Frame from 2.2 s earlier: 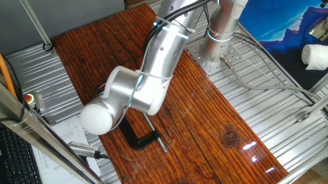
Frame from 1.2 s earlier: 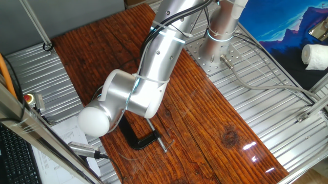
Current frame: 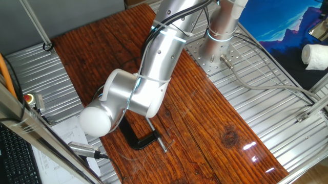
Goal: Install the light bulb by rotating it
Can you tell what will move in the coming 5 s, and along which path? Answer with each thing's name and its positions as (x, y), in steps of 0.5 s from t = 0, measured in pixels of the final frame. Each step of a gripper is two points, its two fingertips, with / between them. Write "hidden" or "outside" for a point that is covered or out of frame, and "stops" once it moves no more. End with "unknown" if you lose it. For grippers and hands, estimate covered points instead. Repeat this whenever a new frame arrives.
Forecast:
gripper: (142, 79)/(131, 77) (142, 78)/(130, 77) (142, 76)/(130, 73) (143, 69)/(132, 65) (143, 67)/(132, 63) (143, 68)/(129, 64) (143, 69)/(130, 63) (142, 67)/(129, 60) (143, 67)/(127, 59) (140, 65)/(125, 57) (133, 58)/(117, 51)

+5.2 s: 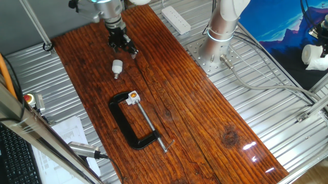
gripper: (133, 56)/(117, 51) (132, 56)/(118, 53) (126, 55)/(114, 50) (124, 55)/(111, 50) (124, 54)/(110, 51) (120, 54)/(107, 51) (118, 56)/(104, 54) (117, 59)/(103, 59) (117, 61)/(104, 60) (118, 62)/(105, 61) (120, 61)/(107, 61)

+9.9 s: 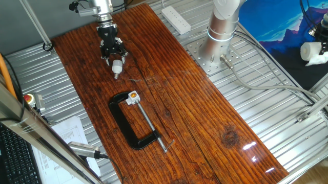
white light bulb: (117, 68) (117, 68) (117, 68) (116, 68) (116, 68) (116, 67) (116, 67) (115, 67) (113, 67) stops
white toilet paper roll: (314, 53) (313, 52) (312, 49) (313, 45) (313, 41) (314, 37) (318, 34) (318, 32) (319, 30) stops
gripper: (124, 63)/(110, 65) (122, 64)/(112, 66) (122, 64)/(112, 66) (121, 65)/(113, 66) (120, 64)/(112, 65) (120, 64)/(112, 65) (120, 64)/(112, 65) (120, 64)/(112, 65) (118, 64)/(110, 64) (116, 64)/(108, 64) (115, 62)/(107, 63)

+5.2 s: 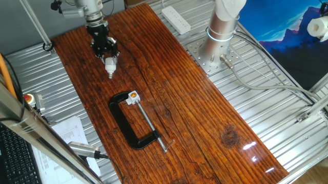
white light bulb: (110, 67) (111, 69) (111, 70) (112, 72) (112, 73) (113, 76) (115, 81) (119, 84) (123, 85) (126, 84) (129, 85)
gripper: (115, 62)/(107, 63) (115, 63)/(106, 63) (115, 65)/(107, 65) (117, 68)/(108, 67) (116, 68)/(108, 68) (117, 73)/(108, 72) (119, 78)/(111, 76) (123, 82)/(116, 79) (126, 83)/(120, 79) (130, 84)/(124, 79) (132, 86)/(126, 80)

